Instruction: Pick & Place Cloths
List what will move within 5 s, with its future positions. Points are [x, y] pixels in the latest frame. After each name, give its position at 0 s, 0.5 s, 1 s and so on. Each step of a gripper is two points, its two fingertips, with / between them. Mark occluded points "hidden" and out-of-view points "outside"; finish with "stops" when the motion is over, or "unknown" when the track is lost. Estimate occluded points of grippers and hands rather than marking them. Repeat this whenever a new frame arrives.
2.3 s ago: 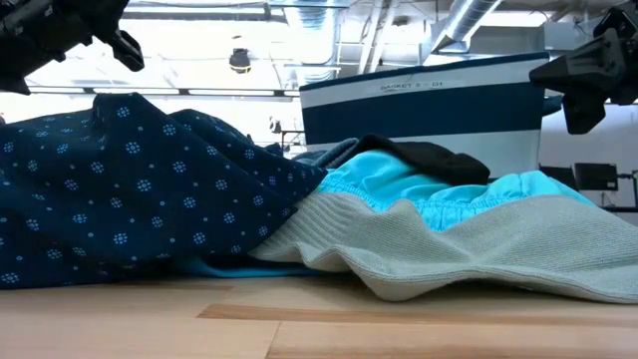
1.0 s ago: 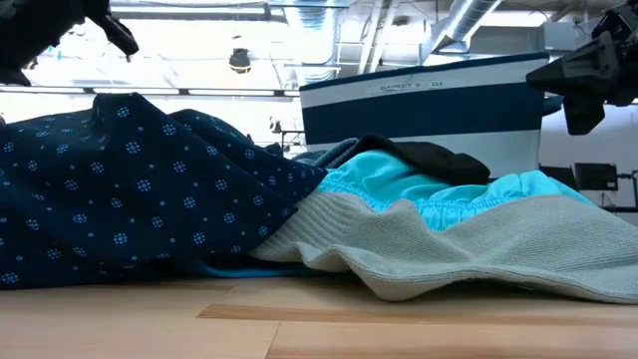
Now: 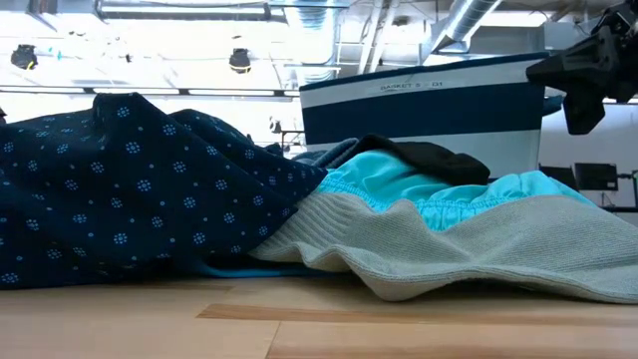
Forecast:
navy patterned garment: [140, 197] [140, 197] [140, 197] [140, 197] [140, 197] [140, 194] [143, 190] [164, 170] [176, 121] [198, 107] [248, 90]
robot's left gripper: outside outside outside [271, 53]/[226, 5] [246, 161]/[217, 144] [203, 221]/[179, 223] [197, 213]/[196, 212] [252, 44]/[252, 42] outside outside outside
robot's right gripper: [525, 72]/[524, 74] [525, 72]/[524, 74] [524, 72]/[521, 80] [528, 63]/[518, 88] [528, 62]/[518, 91] [526, 64]/[517, 94] [525, 68]/[517, 97] [529, 42]/[519, 75] outside/[522, 4] outside outside

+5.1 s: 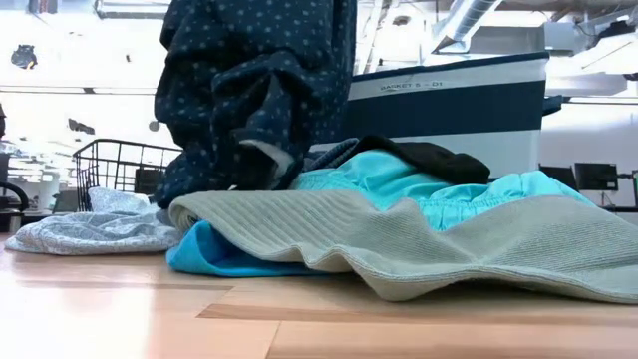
navy patterned garment: [254, 88] [274, 75] [281, 95] [272, 98] [274, 96] [333, 62] [368, 39] [366, 22] [365, 18] [368, 20] [380, 34]

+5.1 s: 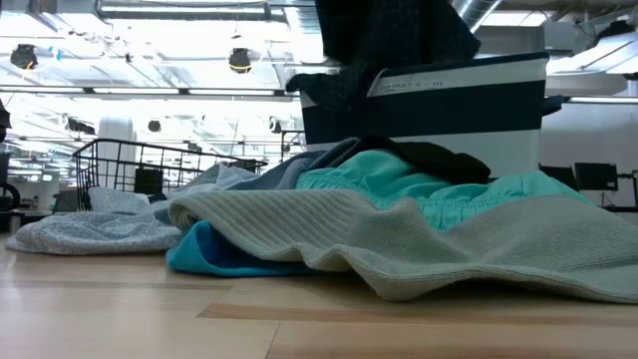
navy patterned garment: [384, 40] [364, 45] [364, 48] [405, 49] [439, 50] hidden hidden hidden hidden hidden hidden
robot's left gripper: outside outside outside outside outside outside outside outside outside [291, 32]/[291, 9] [304, 83]/[310, 68]
robot's right gripper: outside outside outside outside [414, 19]/[415, 19] [397, 112]/[398, 112] [410, 177]/[410, 177] [415, 192]/[418, 190] [404, 123]/[413, 127] [431, 21]/[442, 37] [439, 2]/[449, 22]

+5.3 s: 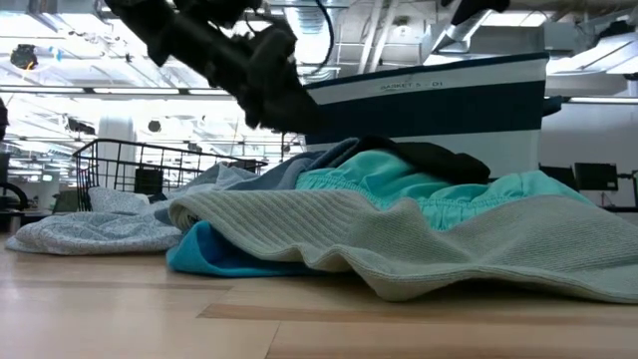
blue-gray sock: [295, 170] [295, 170] [291, 165] [288, 74] [269, 28] [260, 10] [259, 10] [258, 10] [322, 12] [430, 16] [538, 20]
robot's left gripper: [317, 134]/[326, 124] [318, 155]/[325, 150] [322, 138]/[322, 138] outside outside outside outside outside outside outside outside
robot's right gripper: [442, 5]/[452, 24] [448, 5]/[456, 25] outside/[453, 21] outside outside outside outside outside outside outside outside

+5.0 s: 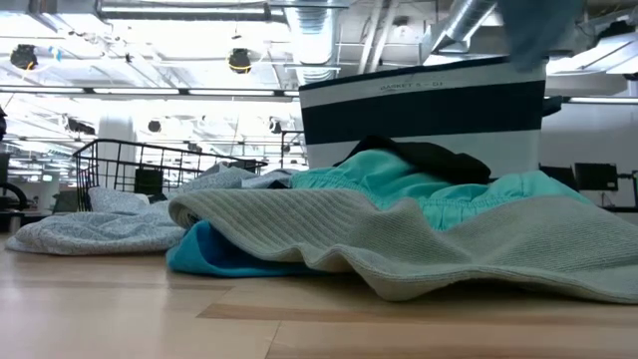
black cloth: [417, 162] [417, 162] [417, 162] [417, 162] [417, 162] [417, 162] [417, 162] [417, 162] [417, 162] [414, 159] [404, 148]
robot's left gripper: outside outside outside outside outside [314, 24]/[311, 6] [360, 61]/[351, 46] [393, 84]/[382, 73] [396, 137]/[385, 133] [391, 139]/[389, 138] [383, 57]/[383, 57]

